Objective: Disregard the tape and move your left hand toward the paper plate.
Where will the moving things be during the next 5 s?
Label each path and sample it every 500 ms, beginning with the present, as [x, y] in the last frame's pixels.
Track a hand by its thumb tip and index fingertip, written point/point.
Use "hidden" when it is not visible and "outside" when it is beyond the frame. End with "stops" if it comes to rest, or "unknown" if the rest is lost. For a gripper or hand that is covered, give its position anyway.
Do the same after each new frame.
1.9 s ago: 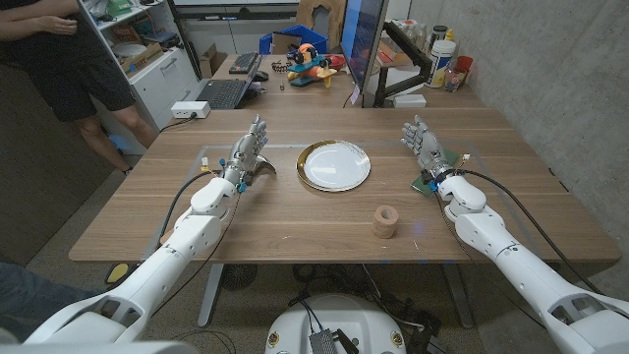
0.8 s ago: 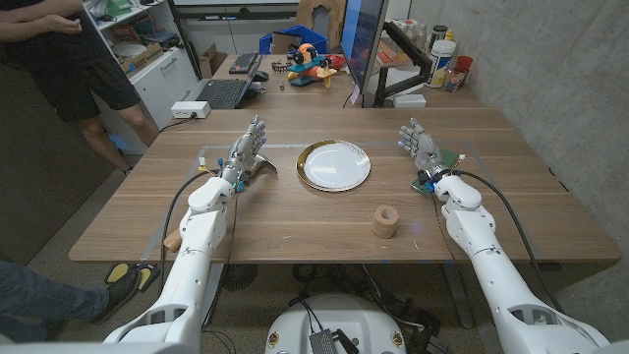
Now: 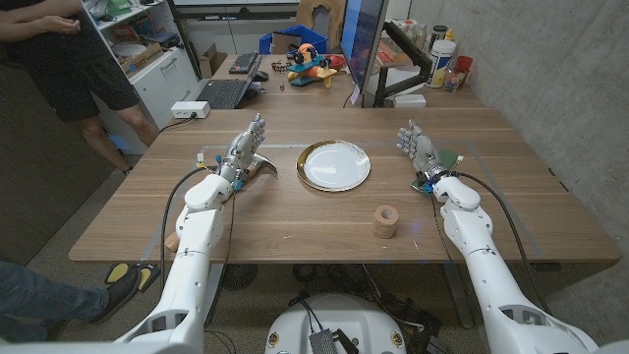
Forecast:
left robot hand: [258, 114]/[263, 119] [260, 112]/[263, 118] [265, 110]/[267, 116] [270, 108]/[271, 114] [273, 107]/[274, 112] [277, 105]/[278, 109] [281, 103]/[281, 107] [285, 102]/[284, 105] [287, 100]/[285, 104] [289, 101]/[287, 104] [292, 101]/[290, 104]
human hand on the left: [78, 21]/[80, 27] [80, 18]/[81, 25] [77, 19]/[82, 24] [77, 19]/[83, 23] [85, 17]/[88, 22] [92, 15]/[96, 20] [93, 13]/[97, 17] [92, 12]/[97, 17] [90, 12]/[95, 17] [78, 16]/[83, 21] [72, 23]/[76, 28]

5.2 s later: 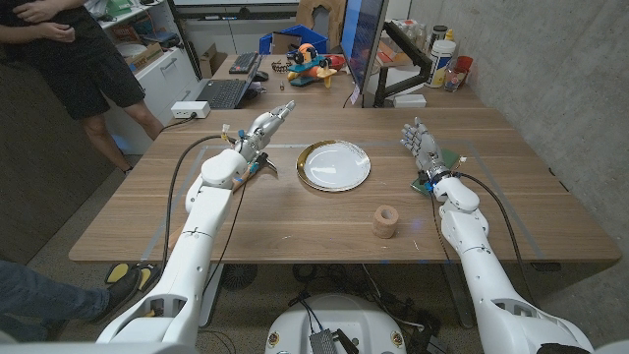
left robot hand: [294, 101]/[291, 104] [298, 103]/[294, 105] [303, 103]/[298, 105] [308, 105]/[301, 105] [312, 107]/[304, 106] [315, 109]/[307, 108] [319, 110]/[311, 109] [323, 111]/[315, 108] [327, 113]/[319, 110] [331, 115]/[322, 112] [334, 118]/[325, 113]
human hand on the left: [70, 27]/[74, 31] [73, 25]/[78, 30] [71, 25]/[79, 32] [70, 25]/[79, 32] [66, 23]/[78, 31] [66, 23]/[79, 30] [71, 38]/[83, 45] [79, 100]/[90, 106] [65, 103]/[74, 111] [71, 104]/[76, 111] [68, 103]/[79, 108]
human hand on the right: [24, 3]/[13, 10] [36, 3]/[26, 11] [62, 10]/[58, 21] [68, 11]/[66, 23] [64, 9]/[62, 22] [64, 9]/[63, 22] [65, 9]/[65, 22] outside [143, 46]/[141, 54] [134, 48]/[130, 58] [144, 47]/[143, 58]

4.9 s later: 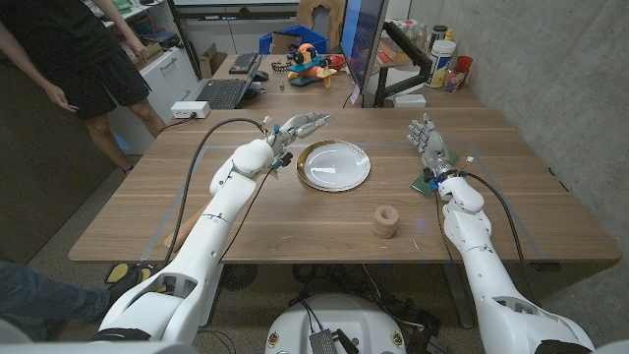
left robot hand: [333, 117]/[324, 113] [336, 120]/[326, 114] [339, 122]/[329, 115] [342, 125]/[332, 117] [344, 128]/[333, 119] [345, 131]/[334, 121] [345, 134]/[335, 122] [343, 137]/[335, 124] [343, 141]/[335, 127] [345, 145]/[335, 129] [346, 148]/[334, 132]

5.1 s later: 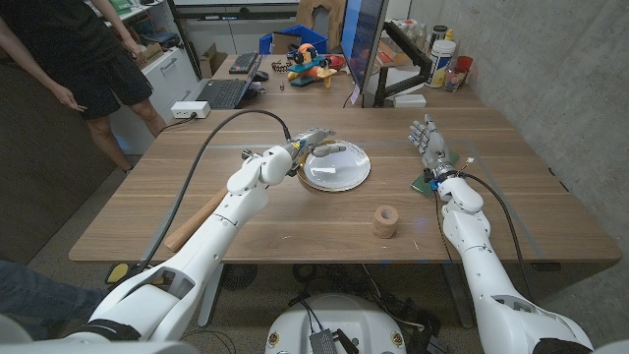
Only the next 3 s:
left robot hand: [346, 148]/[334, 133] [346, 151]/[335, 137] [346, 154]/[337, 139] [347, 156]/[337, 141] stops

